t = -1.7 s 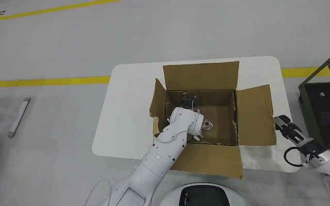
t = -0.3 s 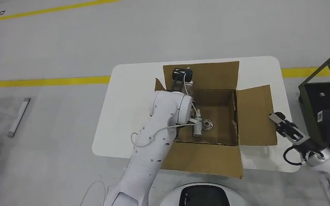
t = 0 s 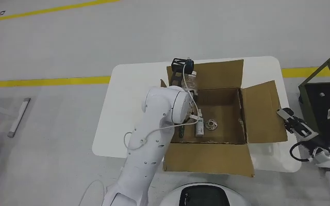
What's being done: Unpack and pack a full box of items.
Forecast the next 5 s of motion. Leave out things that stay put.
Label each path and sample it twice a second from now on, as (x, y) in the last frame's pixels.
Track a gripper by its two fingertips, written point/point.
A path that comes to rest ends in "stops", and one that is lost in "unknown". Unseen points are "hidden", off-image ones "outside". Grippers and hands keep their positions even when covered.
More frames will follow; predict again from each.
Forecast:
open cardboard box: (211, 116) (229, 112) (232, 112) stops
clear plastic bottle: (189, 94) (177, 89) (172, 87) (151, 87) hidden hidden hidden hidden (168, 139) stops
white spray bottle: (200, 124) (216, 122) stops
green-handled adjustable wrench: (183, 124) (197, 122) stops
round metal flange: (211, 125) (226, 122) stops
robot's left gripper: (180, 92)/(196, 96) (170, 85)/(187, 87) (165, 85)/(181, 88) (138, 77)/(155, 78) (143, 106)/(158, 109) (142, 129)/(156, 131) (147, 135)/(160, 135) (145, 133)/(166, 135) (140, 127)/(169, 131) stops
robot's right gripper: (276, 110)/(276, 110) (299, 100)/(299, 100) (305, 99)/(305, 100) outside (280, 105)/(302, 92) (268, 110)/(290, 98) (267, 113)/(288, 101) (266, 113)/(286, 102) (248, 106)/(262, 98) (230, 107)/(230, 107) (231, 105)/(231, 105)

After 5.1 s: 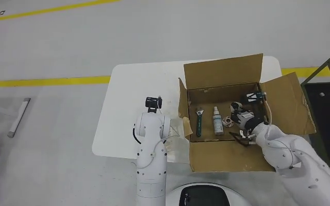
white spray bottle: (218, 122) (218, 122) (218, 122) (218, 122) (218, 122) (218, 122) (218, 122) (218, 122) (221, 112) (224, 102) (226, 96)
robot's right gripper: (228, 106)/(229, 106) (217, 110)/(217, 110) (206, 113)/(228, 107) (203, 118)/(231, 108) (200, 122)/(228, 113) (200, 123)/(224, 115) (200, 124)/(222, 117) (201, 124)/(219, 118) (206, 121)/(212, 119) (209, 99)/(214, 97) (225, 86)/(224, 89)

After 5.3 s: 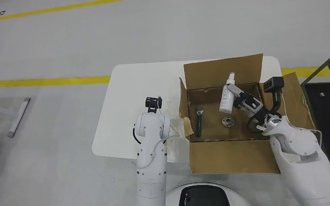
white spray bottle: (228, 95) (284, 67) (322, 112) (314, 142) (296, 149) (287, 150) (284, 150) (283, 150) (283, 150) (283, 150) hidden
robot's right gripper: (226, 86)/(224, 89) (285, 57)/(283, 58) outside (303, 131)/(311, 132) (286, 143)/(295, 144) (277, 141)/(285, 141) (275, 142)/(284, 142) (275, 139)/(298, 141) outside (279, 87)/(279, 87) (225, 103)/(225, 103)

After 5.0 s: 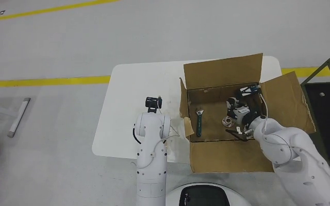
robot's right gripper: (225, 103)/(225, 103) (221, 106)/(221, 106) (201, 109)/(201, 109) (200, 115)/(201, 115) (195, 117)/(206, 116) (193, 119)/(206, 117) (192, 119)/(208, 116) (194, 120)/(208, 117) (197, 118)/(210, 115) (194, 119)/(208, 115) (192, 121)/(214, 115)

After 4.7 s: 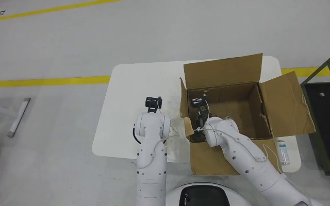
green-handled adjustable wrench: (199, 122) (199, 122) (200, 122) (203, 122) (209, 123) (210, 123) (210, 123) (209, 123) stops
robot's right gripper: (195, 119)/(210, 115) (190, 122)/(216, 114) (194, 121)/(217, 114) (200, 119)/(212, 115) (205, 118)/(215, 115) (205, 117)/(218, 115) (204, 121)/(216, 118) (207, 118)/(208, 118) (206, 116)/(207, 116) stops

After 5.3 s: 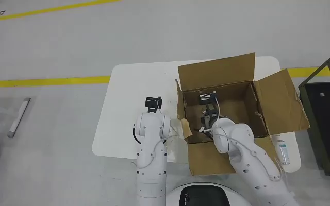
green-handled adjustable wrench: (207, 123) (207, 123) (207, 123) (207, 123) (207, 123) (207, 123) (207, 123) (208, 120) (210, 113) (214, 111) (216, 109)
robot's right gripper: (205, 114)/(205, 114) (212, 111)/(212, 111) (203, 120)/(215, 118) (202, 121)/(215, 121) (201, 121)/(213, 121) (203, 123)/(212, 122) (205, 123)/(209, 123) (206, 120)/(209, 120) (208, 111)/(210, 112) (214, 109)/(214, 111) (214, 109)/(214, 111)

